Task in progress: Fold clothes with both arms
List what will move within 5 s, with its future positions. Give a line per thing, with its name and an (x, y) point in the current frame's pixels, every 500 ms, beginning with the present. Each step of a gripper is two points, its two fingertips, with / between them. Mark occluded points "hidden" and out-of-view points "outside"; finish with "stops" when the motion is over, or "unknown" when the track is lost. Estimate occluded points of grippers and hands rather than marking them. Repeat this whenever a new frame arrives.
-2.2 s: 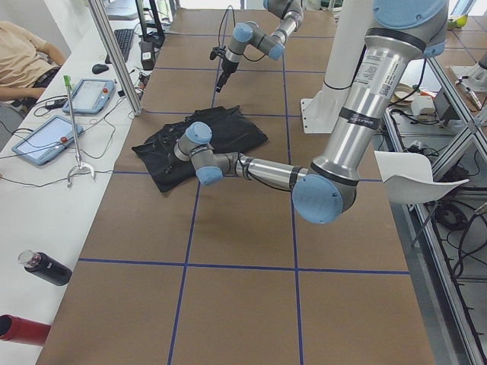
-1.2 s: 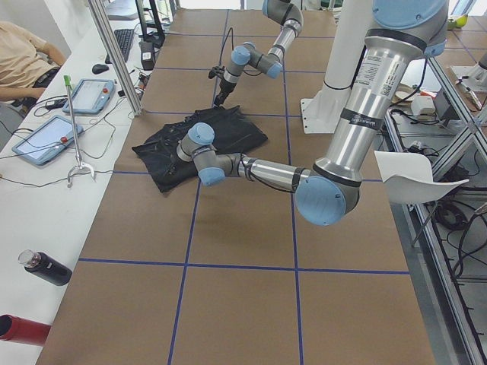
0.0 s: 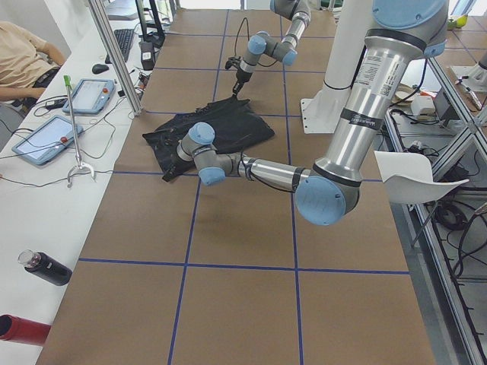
black garment: (210, 135) (223, 129) (230, 126) stops
robot's right gripper: (240, 96)/(240, 96) (262, 97)/(262, 97) (270, 96)/(270, 95) (260, 92)/(261, 85) (240, 99)/(242, 87) (226, 111)/(230, 98) (226, 114)/(229, 100) (225, 115)/(229, 101) (226, 115)/(229, 101) (226, 114)/(228, 99) (224, 107)/(224, 92)

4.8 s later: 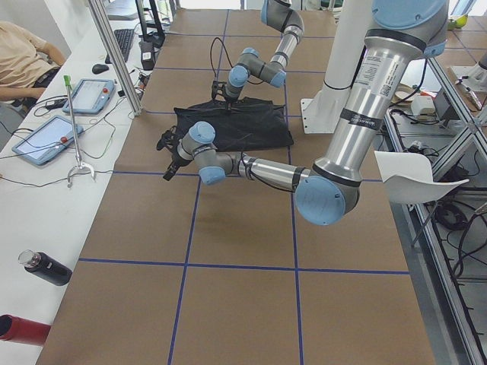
robot's right gripper: (225, 110)/(226, 95) (226, 99)/(226, 84) (228, 94)/(228, 80) (238, 104)/(238, 90) (250, 108)/(251, 94) (253, 107)/(253, 92) (251, 100)/(251, 85) (246, 95)/(245, 81) (228, 103)/(229, 90) (210, 109)/(212, 96) (206, 113)/(208, 100)

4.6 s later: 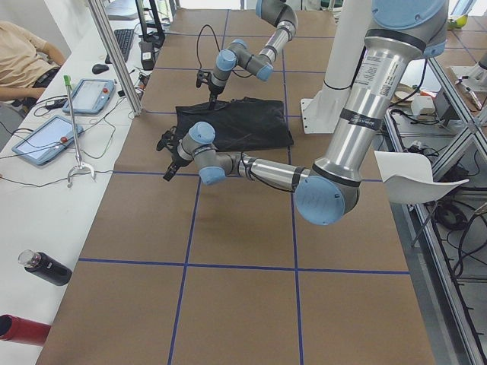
robot's left gripper: (166, 178)/(175, 162) (166, 178)/(175, 163) (166, 177)/(175, 162) (166, 177)/(176, 161) (167, 172)/(177, 157) (187, 160)/(194, 143) (227, 151)/(231, 133) (262, 150)/(262, 133) (279, 149)/(277, 133) (282, 147)/(282, 138) (285, 147)/(284, 138)
robot's right gripper: (209, 110)/(211, 97) (206, 113)/(208, 100) (205, 114)/(207, 101) (203, 105)/(204, 91) (204, 99)/(205, 85) (216, 90)/(216, 78) (237, 83)/(237, 73) (247, 82)/(247, 73) stops

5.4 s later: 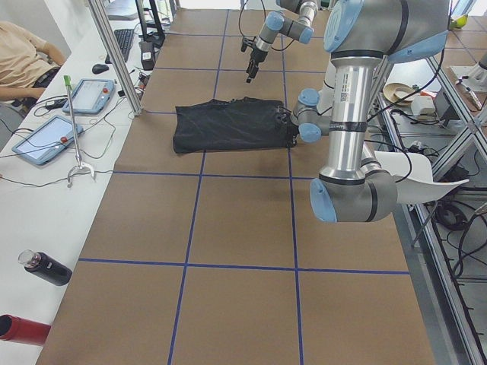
robot's right gripper: (248, 82)/(247, 73) (248, 83)/(248, 74) (252, 87)/(253, 78) (259, 94)/(261, 87) (260, 99)/(264, 95) (262, 101)/(265, 98) (263, 102)/(265, 99) stops

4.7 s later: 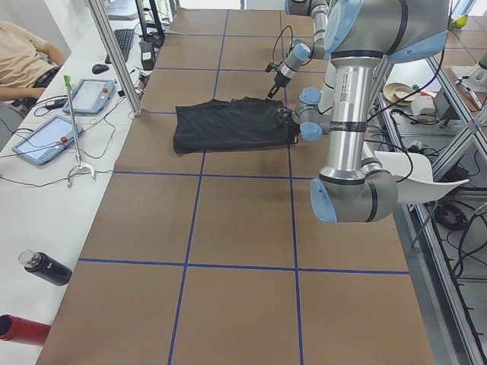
black garment: (232, 125) (239, 122) (246, 119) (246, 119) (241, 121) (235, 123) (230, 125) (227, 126) stops
robot's left gripper: (288, 142)/(288, 142) (290, 130)/(290, 130) (298, 107)/(298, 107) (293, 102)/(293, 101) (272, 109)/(272, 109) (251, 112)/(251, 112) (229, 121)/(229, 121) (213, 137)/(213, 137) (206, 140)/(206, 139) (209, 136)/(212, 124) (212, 137)/(216, 122)
robot's right gripper: (266, 102)/(266, 101) (266, 98)/(266, 98) (276, 84)/(276, 84) (270, 77)/(270, 77) (252, 81)/(253, 81) (238, 85)/(238, 85) (223, 94)/(224, 94) (219, 98)/(219, 98) (213, 98)/(216, 94) (213, 97)/(218, 89) (228, 111)/(231, 102)

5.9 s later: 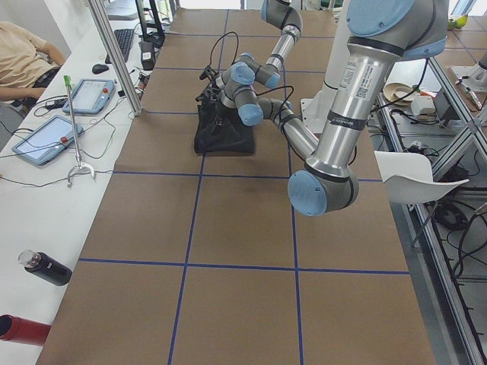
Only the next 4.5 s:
robot's left gripper: (213, 134)/(217, 120) (213, 135)/(217, 120) (216, 137)/(220, 122) (226, 144)/(231, 128) (220, 172)/(229, 156) (209, 217)/(223, 200) (212, 269)/(225, 245) (224, 289)/(237, 262) (228, 293)/(240, 266) (233, 296)/(244, 269)
robot's right gripper: (197, 100)/(197, 100) (194, 98)/(194, 98) (212, 89)/(214, 82) (230, 59)/(230, 50) (238, 33)/(235, 24) (252, 12)/(250, 5) (252, 5)/outside stops

